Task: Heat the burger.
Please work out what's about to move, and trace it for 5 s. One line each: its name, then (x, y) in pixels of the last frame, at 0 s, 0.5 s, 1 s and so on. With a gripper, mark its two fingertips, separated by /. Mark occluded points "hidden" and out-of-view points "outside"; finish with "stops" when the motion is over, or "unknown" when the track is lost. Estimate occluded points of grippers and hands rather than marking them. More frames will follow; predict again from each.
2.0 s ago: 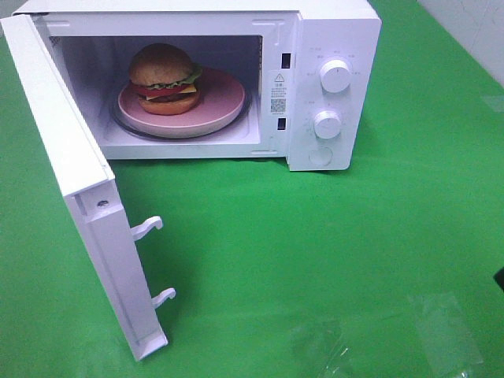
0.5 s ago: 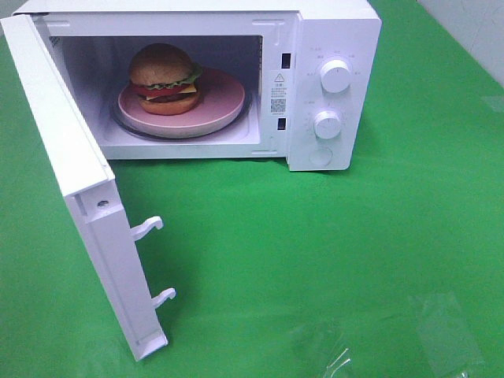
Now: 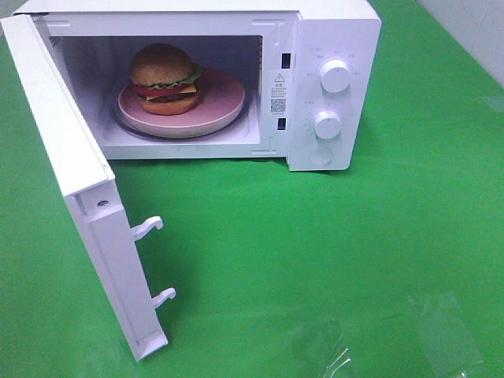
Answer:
white microwave door: (83, 181) (83, 181) (83, 181) (83, 181) (83, 181) (83, 181) (83, 181) (83, 181) (90, 178) (124, 155) (153, 127)
left gripper: outside outside outside outside outside outside outside outside (46, 134)/(49, 140) (87, 130)/(91, 136) (140, 107)/(144, 112)

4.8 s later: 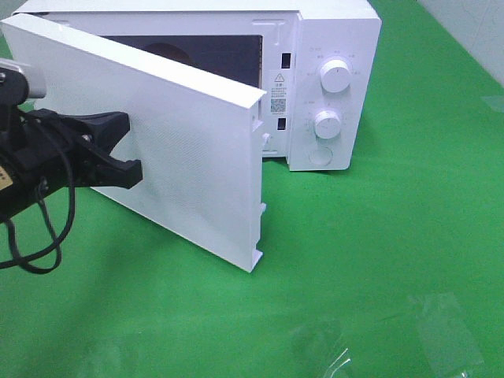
white microwave door: (150, 135) (158, 115) (164, 97) (163, 93) stops
left gripper: (124, 117)/(128, 123) (165, 92)/(170, 96) (206, 73)/(211, 76) (240, 76)/(246, 78) (241, 83)/(247, 85) (276, 145)/(287, 150) (229, 209)/(241, 217) (77, 183)/(79, 194) outside outside outside

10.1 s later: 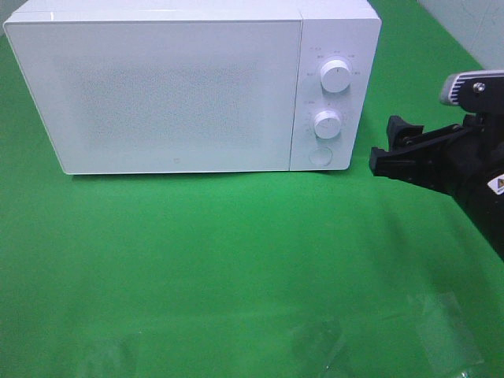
right gripper: (392, 123)/(468, 122) (345, 131)/(420, 131) (338, 142)/(413, 142) (323, 137)/(391, 136) (307, 132)/(369, 131) (295, 128)/(352, 127) (300, 123)/(352, 122) (310, 122)/(343, 123) (313, 122)/(340, 123) (315, 118)/(340, 129) (321, 112)/(332, 136)

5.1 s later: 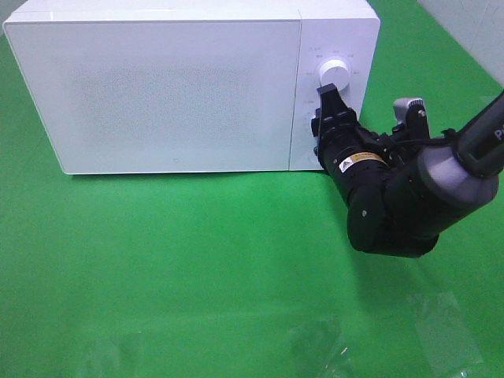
right gripper: (323, 111)/(331, 138) (328, 111)/(325, 138) (329, 111)/(323, 138) (330, 110)/(322, 139) (330, 106)/(322, 142) (330, 103)/(322, 145) (328, 99)/(323, 148) (326, 101)/(326, 150) (332, 122)/(335, 151) (338, 144)/(344, 152) (376, 168)/(383, 174)

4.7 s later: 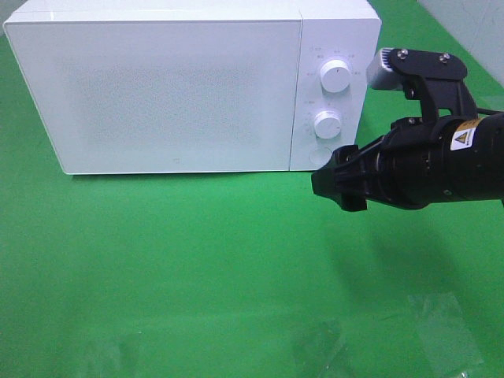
right gripper: (340, 152)/(348, 152) (400, 178)/(407, 188) (460, 204)/(466, 224) outside outside outside outside outside outside (474, 120)/(479, 104) (445, 128)/(449, 114)

